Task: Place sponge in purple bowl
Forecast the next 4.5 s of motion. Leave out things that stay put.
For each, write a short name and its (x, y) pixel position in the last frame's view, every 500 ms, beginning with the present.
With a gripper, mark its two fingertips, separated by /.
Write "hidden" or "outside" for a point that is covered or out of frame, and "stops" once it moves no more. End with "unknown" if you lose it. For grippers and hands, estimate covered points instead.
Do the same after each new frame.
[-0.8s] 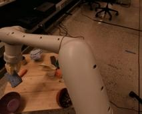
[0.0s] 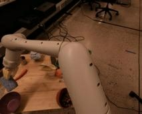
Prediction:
blue sponge: (9, 83) (7, 86) (6, 90) (6, 92) (5, 93) (3, 94) (3, 96) (4, 96) (4, 97) (12, 100)
robot's right gripper: (9, 79)/(8, 79) (6, 81)/(5, 81) (5, 85)/(4, 86) (6, 87)/(5, 87) (5, 88)/(4, 89) (2, 89)/(1, 90) (2, 91)/(1, 92) (6, 90)/outside (8, 89)/outside (8, 89)/outside

